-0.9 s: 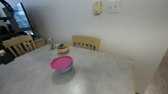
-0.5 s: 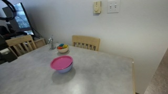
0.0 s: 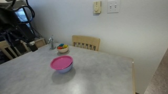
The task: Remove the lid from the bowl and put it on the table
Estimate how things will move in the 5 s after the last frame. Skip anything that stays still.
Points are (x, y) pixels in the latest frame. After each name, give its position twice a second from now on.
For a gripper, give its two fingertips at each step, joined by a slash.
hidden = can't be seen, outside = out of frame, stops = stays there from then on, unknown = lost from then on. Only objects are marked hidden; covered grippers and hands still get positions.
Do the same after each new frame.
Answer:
gripper: (35, 50)/(24, 52) (48, 50)/(37, 53) (50, 50)/(39, 53) (55, 47)/(45, 51) (60, 47)/(51, 49) (60, 50)/(54, 50) (59, 55)/(53, 55) (59, 57)/(53, 56) (57, 61)/(52, 59) (56, 62)/(53, 61) (55, 61)/(55, 61)

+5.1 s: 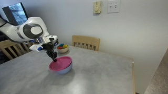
pink lid: (60, 64) (63, 63) (67, 60) (79, 57) (91, 56) (101, 59) (96, 68) (96, 75) (94, 76) stops
gripper: (56, 61)/(55, 61) (57, 60)/(57, 60) (61, 58)/(60, 58) (68, 56)/(67, 56) (83, 55)/(81, 55) (89, 59)/(88, 60) (85, 66)/(84, 66) (85, 72)/(84, 72) (85, 74)/(82, 75) (90, 66)/(81, 67) (87, 54)/(76, 56)

